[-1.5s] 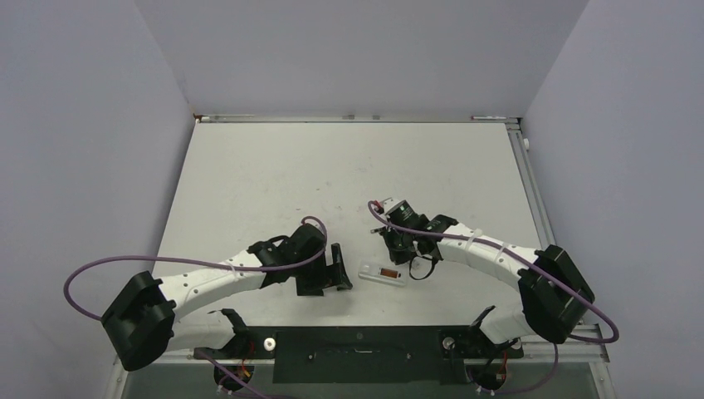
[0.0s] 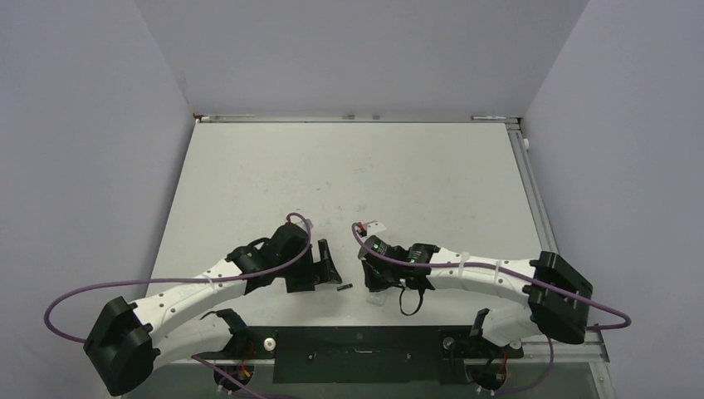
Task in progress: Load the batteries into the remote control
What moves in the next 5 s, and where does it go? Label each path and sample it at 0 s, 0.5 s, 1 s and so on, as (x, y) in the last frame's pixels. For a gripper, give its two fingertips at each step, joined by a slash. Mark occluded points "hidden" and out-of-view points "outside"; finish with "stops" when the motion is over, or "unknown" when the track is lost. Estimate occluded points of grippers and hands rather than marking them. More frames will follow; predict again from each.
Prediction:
robot's left gripper: (316, 287)/(340, 280) (315, 284)/(339, 277) (315, 281)/(339, 275) (300, 275)/(324, 266) (291, 275)/(315, 265) (288, 276)/(313, 265) (286, 279)/(310, 267) (289, 279)/(313, 267) (305, 271)/(329, 260) (322, 261)/(345, 252) (321, 259)/(344, 251)
robot's right gripper: (366, 284)/(367, 284) (383, 293)/(384, 293) (375, 283)/(382, 280) (347, 290)/(358, 276) (349, 293)/(355, 278) (346, 296)/(351, 281) (346, 291)/(348, 287) (354, 303)/(354, 302) (367, 271)/(367, 270) (391, 266)/(392, 265) (391, 272)/(392, 271)

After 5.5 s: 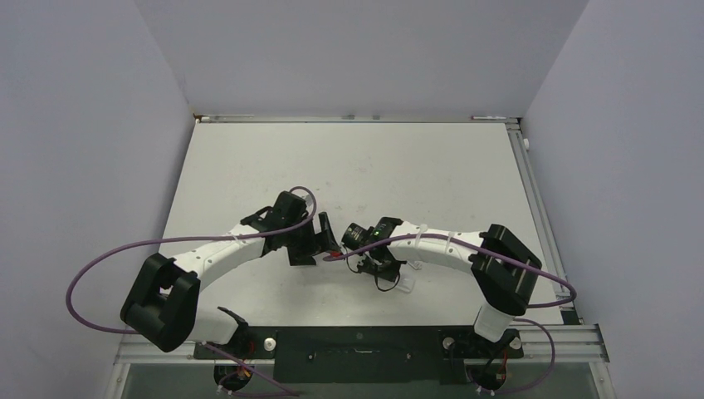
robot's left gripper: (317, 261)/(340, 252) (316, 261)/(339, 252) (316, 260)/(338, 251) (314, 261)/(337, 252) (313, 261)/(337, 252) (315, 262)/(338, 253) (326, 270)/(349, 263) (330, 271)/(353, 264) (326, 274)/(349, 267) stops
robot's right gripper: (392, 278)/(393, 277) (391, 278)/(392, 277) (390, 280)/(390, 279) (388, 282)/(389, 279) (387, 283)/(389, 277) (379, 268)/(382, 260) (379, 262)/(382, 260) (381, 259)/(382, 258) (382, 264)/(385, 262) (382, 265)/(388, 261) (384, 273)/(391, 267)

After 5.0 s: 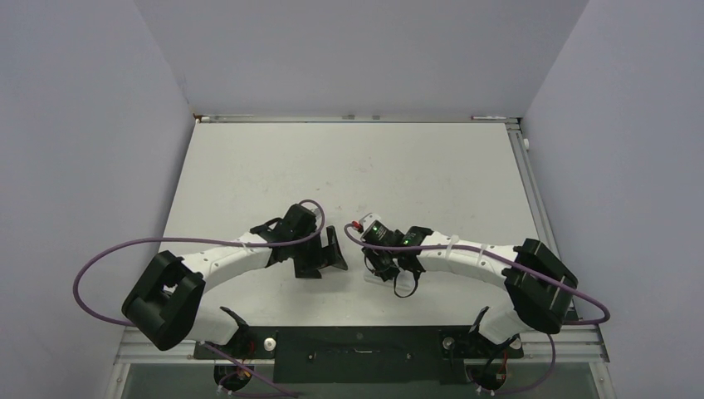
robot's left gripper: (323, 275)/(346, 267) (321, 276)/(344, 268) (321, 277)/(344, 269) (335, 272)/(357, 266) (349, 273)/(364, 269) (360, 278)/(368, 276) (364, 277)/(371, 276) stops
robot's right gripper: (383, 273)/(391, 267) (382, 272)/(390, 267) (381, 269)/(390, 263) (380, 260)/(389, 258) (384, 275)/(392, 274) (384, 273)/(392, 273) (385, 275)/(391, 275) (384, 276)/(389, 276) (385, 277)/(387, 277) (375, 277)/(376, 277) (382, 276)/(385, 275)

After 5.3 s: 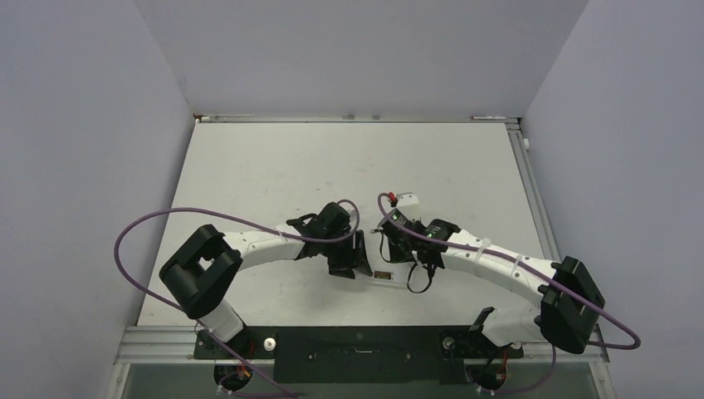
small dark battery: (377, 230) (377, 230) (377, 230) (377, 230) hidden hidden hidden hidden hidden hidden (367, 252)
robot's left gripper: (357, 276)/(371, 274) (360, 295)/(366, 295) (371, 290)/(373, 290) (375, 254)/(376, 254) (337, 258)/(342, 258) (315, 266)/(329, 263) (309, 273)/(325, 270) (310, 273)/(325, 270) (310, 274)/(326, 271) stops
robot's right gripper: (396, 253)/(404, 252) (394, 254)/(395, 254) (398, 271)/(399, 271) (381, 299)/(382, 299) (364, 263)/(365, 263) (367, 230)/(382, 223) (370, 237)/(383, 227) (370, 237)/(385, 230) (373, 232)/(385, 230) (373, 241)/(382, 237) (374, 237)/(387, 214)

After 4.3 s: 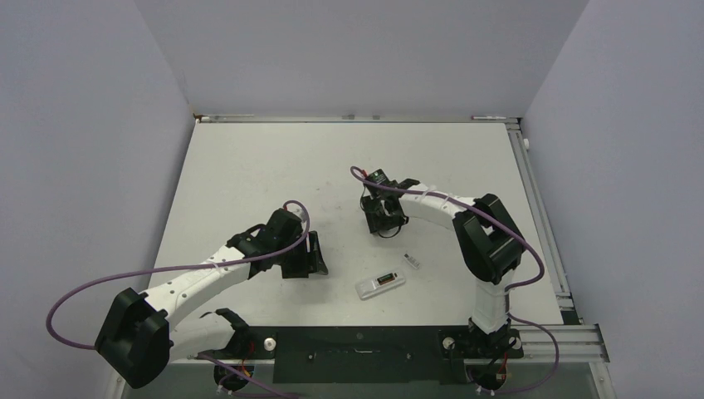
robot's left gripper: (310, 274)/(326, 271) (308, 276)/(324, 273) (306, 279)/(323, 276) (308, 279)/(324, 276) (310, 280)/(326, 277) (310, 280)/(326, 277) (312, 284)/(329, 280) (333, 298)/(350, 294) (357, 298)/(374, 291) (376, 301)/(391, 292) (371, 307)/(387, 298)
robot's right gripper: (374, 232)/(384, 230) (370, 247)/(378, 233) (363, 241)/(383, 221) (356, 258)/(370, 256) (357, 256)/(367, 256) (363, 251)/(367, 251) (371, 253)/(372, 253) (388, 235)/(389, 235) (398, 236)/(399, 235) (403, 238)/(404, 237) (406, 239)/(407, 238)

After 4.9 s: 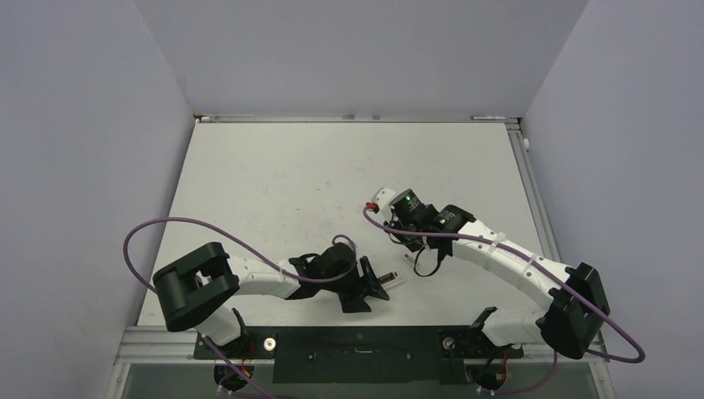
robot's left gripper: (373, 308)/(388, 298) (368, 290)/(382, 279) (342, 281)/(358, 271) (311, 267)/(328, 256) (306, 271)/(322, 260) (306, 271)/(321, 260) (306, 271)/(322, 260) (308, 271)/(324, 260) (322, 265)/(339, 256) (351, 263)/(367, 259) (340, 267)/(357, 262)
robot's right gripper: (406, 239)/(407, 238) (404, 246)/(405, 245) (393, 267)/(394, 266) (390, 277)/(390, 276) (391, 280)/(391, 279) (391, 284)/(391, 283) (389, 286)/(390, 284) (383, 280)/(388, 272) (389, 269)/(402, 265) (410, 294)/(411, 294) (397, 293)/(398, 293)

